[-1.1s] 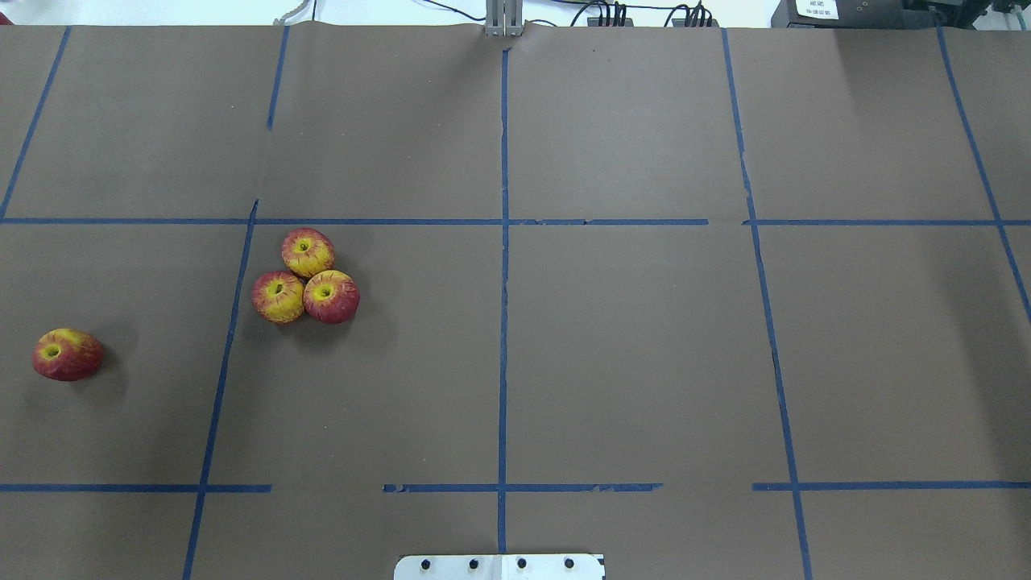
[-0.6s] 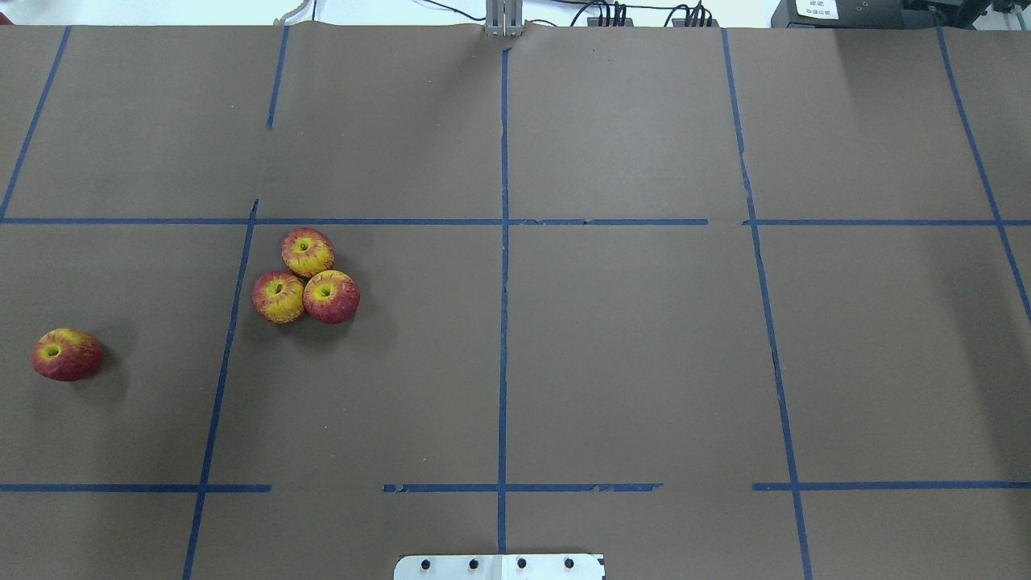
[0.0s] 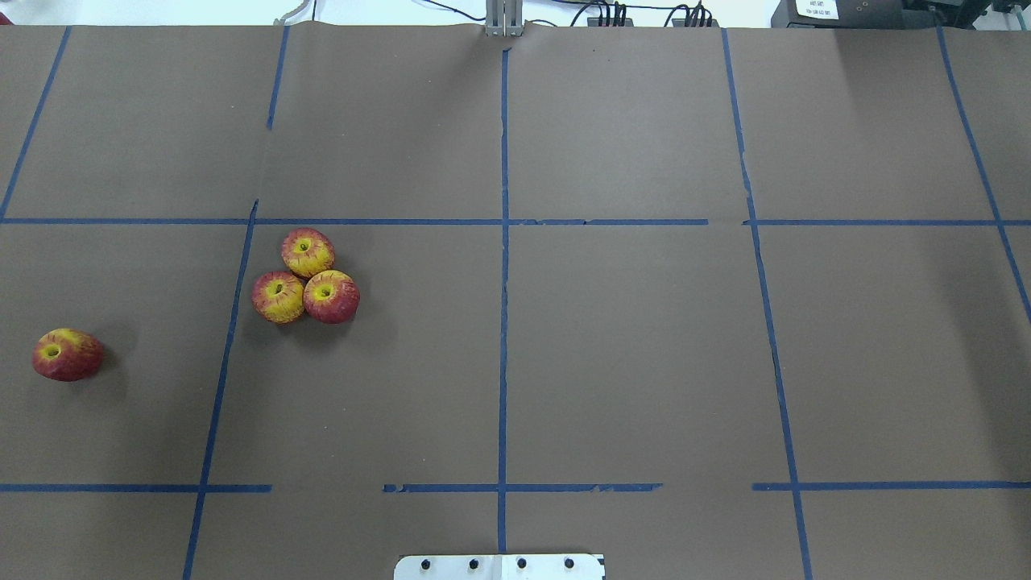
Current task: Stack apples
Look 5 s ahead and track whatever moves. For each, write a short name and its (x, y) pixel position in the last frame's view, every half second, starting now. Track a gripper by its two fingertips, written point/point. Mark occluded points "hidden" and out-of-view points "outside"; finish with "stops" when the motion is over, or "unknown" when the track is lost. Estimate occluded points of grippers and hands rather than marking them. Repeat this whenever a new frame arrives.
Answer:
red-yellow apple: (68, 354) (68, 354) (68, 354) (68, 354) (68, 354) (84, 347) (182, 296) (228, 287) (269, 283) (293, 276) (292, 271)
black robot gripper: outside outside (85, 335)/(22, 331) (88, 349)/(25, 348) (97, 355)/(34, 354) (115, 347)/(50, 345) (211, 292)/(148, 293) (257, 282)/(195, 284) (298, 277)/(237, 280) (322, 270)/(261, 273) (322, 264)/(260, 268)

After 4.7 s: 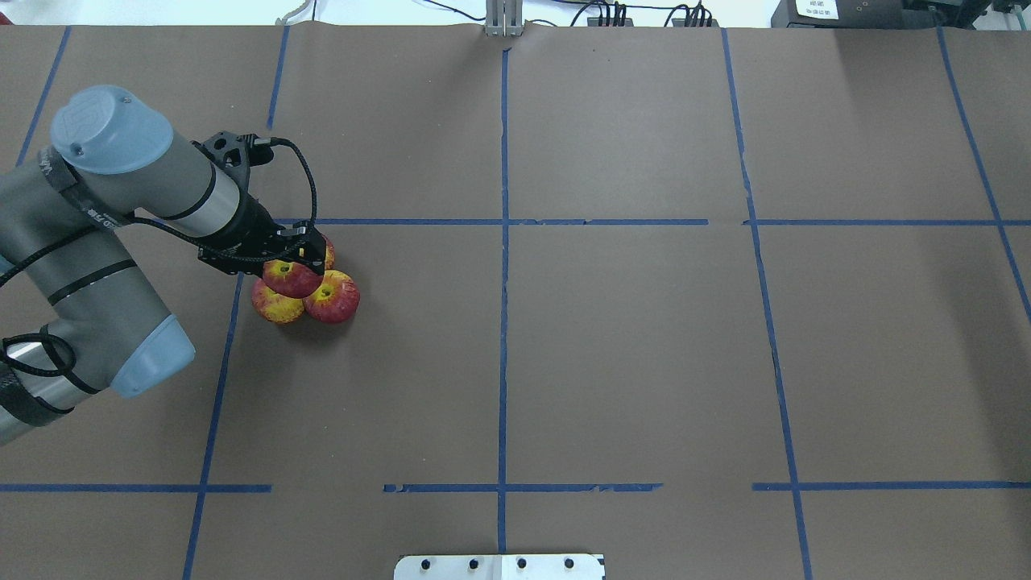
black robot gripper: (322, 266)/(261, 269) (321, 263)/(260, 267) (322, 259)/(258, 265) (318, 248)/(247, 258) (268, 223)/(197, 232) (100, 205)/(27, 197) outside outside outside outside outside

